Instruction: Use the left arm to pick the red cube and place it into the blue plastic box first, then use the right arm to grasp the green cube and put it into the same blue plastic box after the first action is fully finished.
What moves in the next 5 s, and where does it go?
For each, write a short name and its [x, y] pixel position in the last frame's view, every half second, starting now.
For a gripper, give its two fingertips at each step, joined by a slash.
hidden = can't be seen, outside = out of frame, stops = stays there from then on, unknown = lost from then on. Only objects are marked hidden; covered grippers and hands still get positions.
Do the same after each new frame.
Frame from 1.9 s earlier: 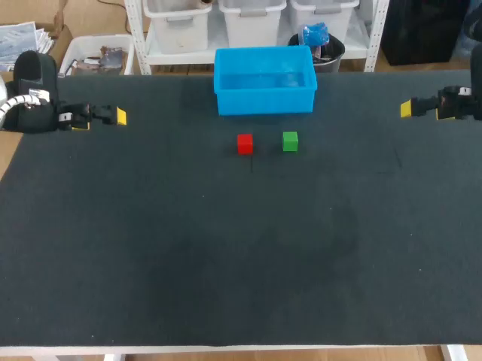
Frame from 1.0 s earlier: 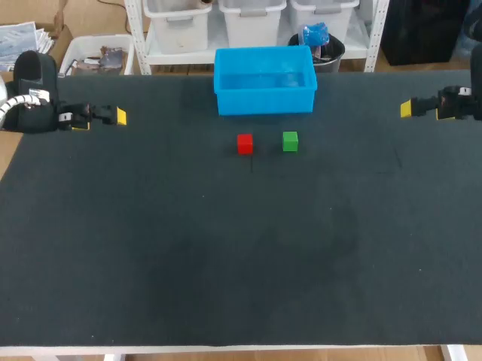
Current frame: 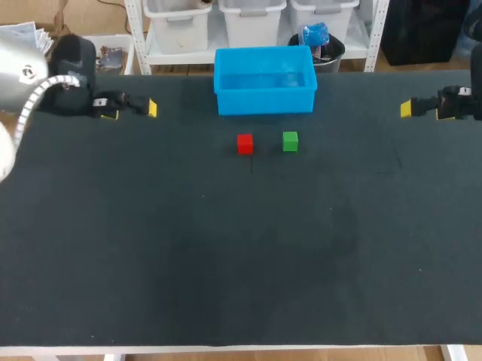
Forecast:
robot's left gripper: [115, 114]/[151, 113] [136, 109]/[175, 108] [136, 109]/[176, 109] [151, 106]/[191, 108] [185, 107]/[227, 108] [202, 115]/[244, 116] [210, 120]/[253, 120] [215, 129]/[257, 129] [217, 137]/[258, 136] [217, 143]/[257, 142] [219, 147]/[259, 146]

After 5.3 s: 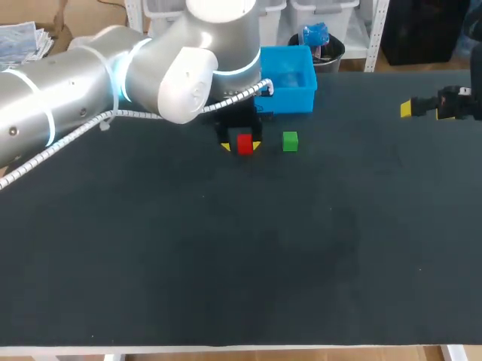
red cube: [245, 144] [245, 144] [242, 122] [234, 98] [221, 83] [216, 78] [216, 75] [222, 71] [231, 67] [240, 64] [247, 68]
robot's left gripper: [227, 148]/[252, 147] [236, 147]/[249, 147] [235, 127]/[249, 126] [224, 101]/[238, 101] [215, 88]/[229, 89] [203, 79]/[215, 82] [203, 76]/[213, 81] [210, 73]/[220, 78] [221, 69]/[230, 73] [231, 64]/[240, 68] [239, 69]/[247, 73]

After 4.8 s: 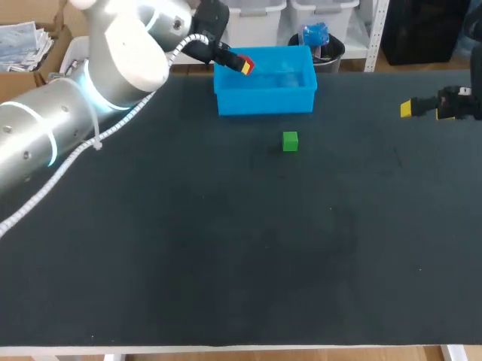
red cube: [245, 65] [249, 72] [252, 77] [255, 89] stops
robot's left gripper: [236, 66]/[245, 70] [241, 74]/[250, 77] [242, 78]/[251, 82] [238, 74]/[259, 83] [236, 49]/[262, 61] [226, 44]/[254, 57] [207, 62]/[239, 75] [174, 92]/[206, 105] [148, 121]/[178, 135] [141, 125]/[169, 140] [140, 125]/[167, 141]

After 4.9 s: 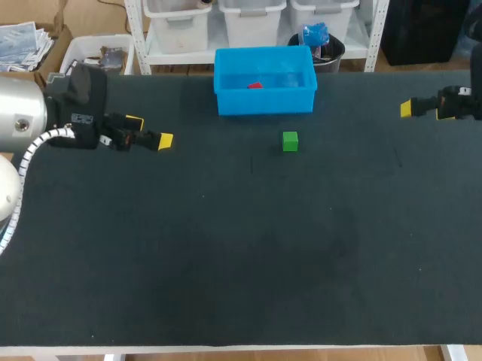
robot's right gripper: [403, 112]/[437, 114] [403, 112]/[437, 114] [403, 112]/[437, 114] [399, 111]/[433, 112] [357, 119]/[393, 117] [322, 126]/[362, 120] [308, 125]/[348, 116] [310, 124]/[350, 117] [289, 126]/[331, 121] [276, 125]/[318, 120] [274, 127]/[315, 124]

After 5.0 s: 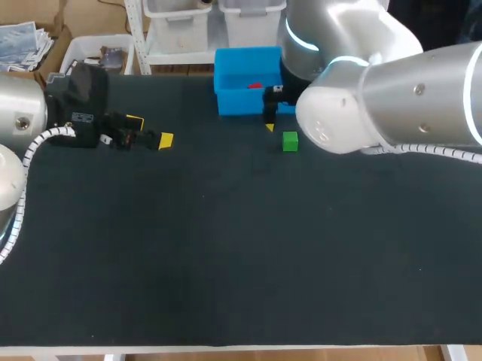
robot's right gripper: [274, 127]/[315, 124] [274, 130]/[315, 126] [274, 130]/[315, 126] [274, 130]/[315, 126] [274, 130]/[315, 126] [274, 130]/[315, 126] [274, 130]/[315, 126] [261, 119]/[300, 116] [267, 125]/[305, 120] [275, 128]/[315, 124] [280, 129]/[321, 125]

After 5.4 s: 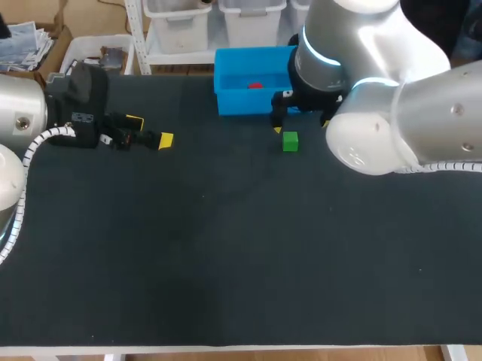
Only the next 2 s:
robot's right gripper: [280, 129]/[321, 123] [281, 132]/[322, 125] [276, 140]/[316, 135] stops

